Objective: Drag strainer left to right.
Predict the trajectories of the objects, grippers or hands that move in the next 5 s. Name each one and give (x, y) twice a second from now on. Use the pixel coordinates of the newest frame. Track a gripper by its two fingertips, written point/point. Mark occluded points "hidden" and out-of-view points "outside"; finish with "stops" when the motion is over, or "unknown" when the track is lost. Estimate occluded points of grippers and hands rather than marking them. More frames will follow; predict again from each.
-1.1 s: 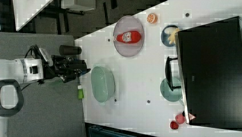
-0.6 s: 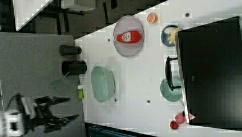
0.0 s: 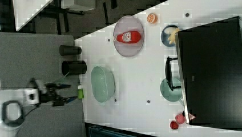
green oval strainer: (103, 84) (103, 84) (103, 84) (104, 84) (106, 84) (110, 85) (117, 84) (126, 82) (135, 81) (143, 80) (146, 79)
black robot gripper: (71, 86)/(78, 97) (84, 85)/(88, 97) (97, 84)/(98, 97) (102, 79)/(105, 93) (108, 75)/(111, 91) (113, 76)/(116, 92) (120, 76)/(123, 92) (131, 73)/(133, 91) (142, 72)/(143, 90) (152, 70)/(153, 90) (137, 71)/(140, 89)

